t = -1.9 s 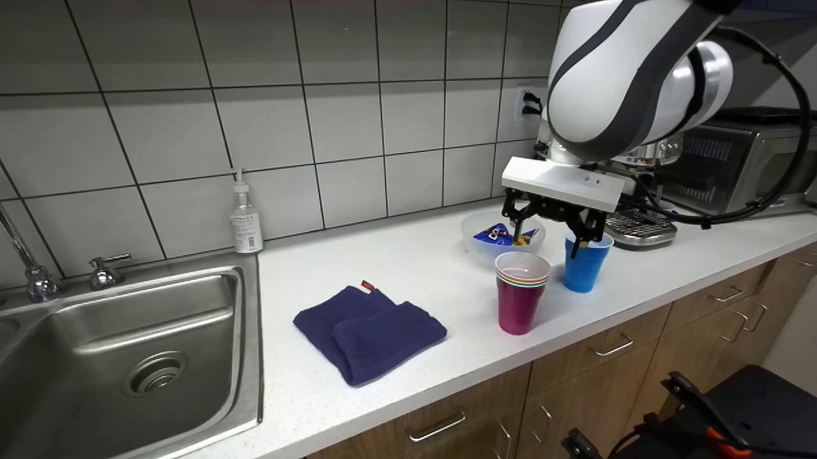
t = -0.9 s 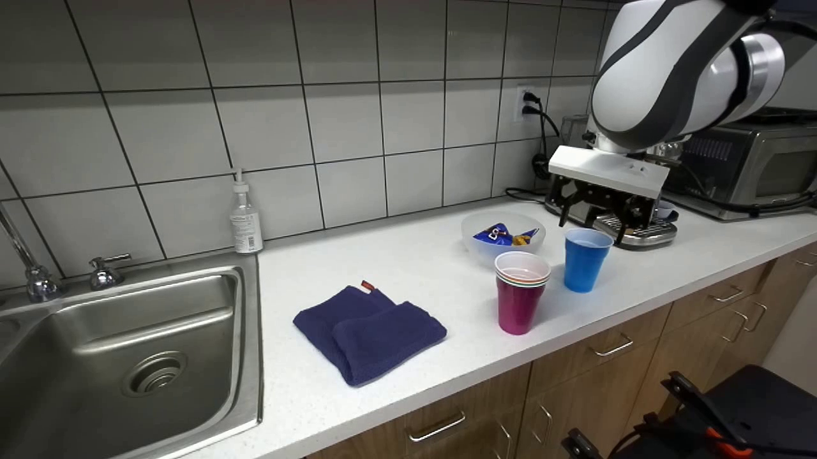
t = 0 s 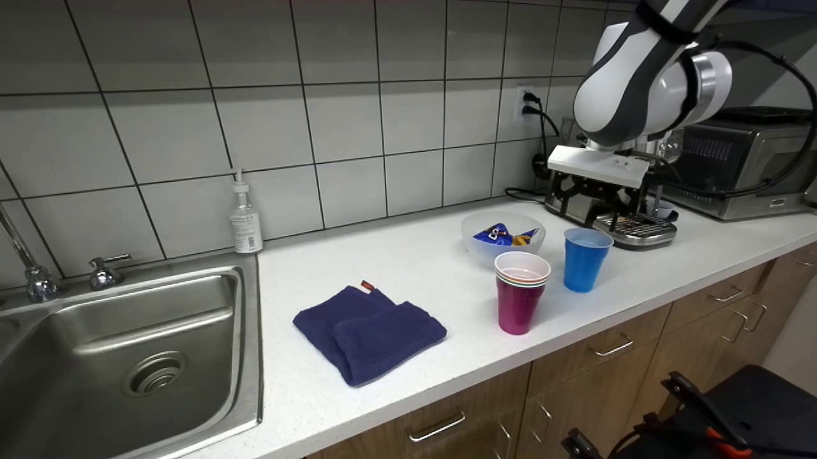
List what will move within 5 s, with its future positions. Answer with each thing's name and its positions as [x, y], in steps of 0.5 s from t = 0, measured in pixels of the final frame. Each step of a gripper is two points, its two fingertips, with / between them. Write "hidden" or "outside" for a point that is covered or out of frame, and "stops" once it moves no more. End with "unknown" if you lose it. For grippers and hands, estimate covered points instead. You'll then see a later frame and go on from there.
blue plastic cup: [585, 260] [585, 260] [585, 260] [585, 260] [587, 259] [587, 254] [582, 241] [578, 224] [574, 212] [568, 202] [551, 193]
gripper: [611, 228]/[565, 217] [596, 236]/[552, 227] [591, 242]/[548, 233] [582, 247]/[556, 241] [572, 245]/[570, 244] [573, 241]/[571, 241] [568, 226]/[566, 226] [563, 207]/[562, 207] [559, 196]/[557, 196] [554, 184]/[552, 184] [537, 172]/[535, 172]

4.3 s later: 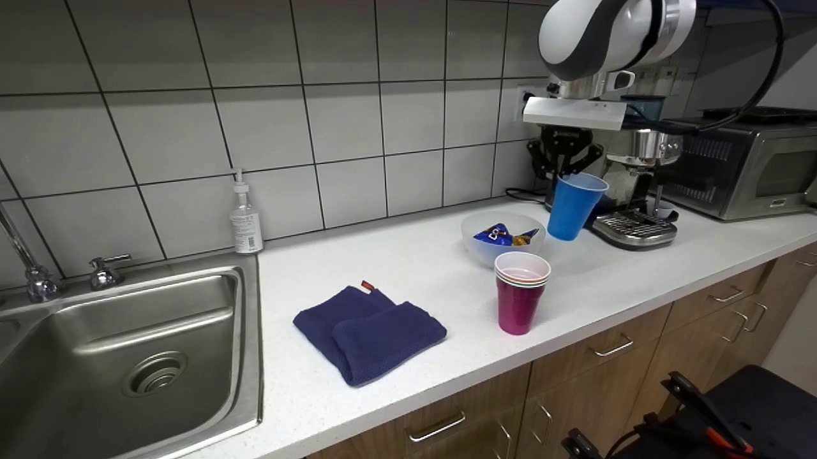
blue plastic cup: [573, 205] [556, 196] [540, 187] [523, 189] [519, 199] [531, 214] [537, 226] [534, 227] [531, 229] [530, 237] [530, 245]
gripper: [557, 189]/[555, 189] [544, 174]/[542, 174] [521, 171]/[519, 171] [501, 174]/[499, 174] [496, 183]/[494, 183] [508, 201]/[506, 202] [512, 212]/[511, 212] [507, 214]/[505, 214] [508, 216]/[506, 216] [507, 224]/[505, 224] [507, 234]/[505, 234]

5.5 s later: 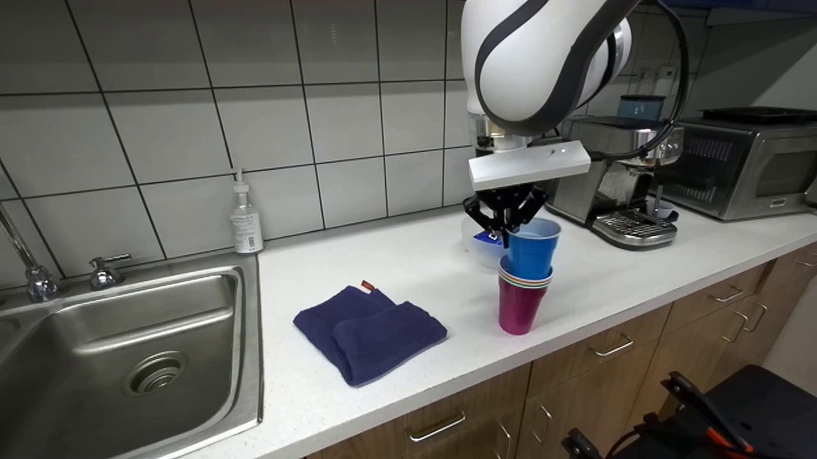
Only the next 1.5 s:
blue plastic cup: [531, 254] [520, 286] stops
gripper: [508, 244]/[506, 245] [520, 244]/[492, 250] [530, 235]/[479, 245] [526, 228]/[475, 237]

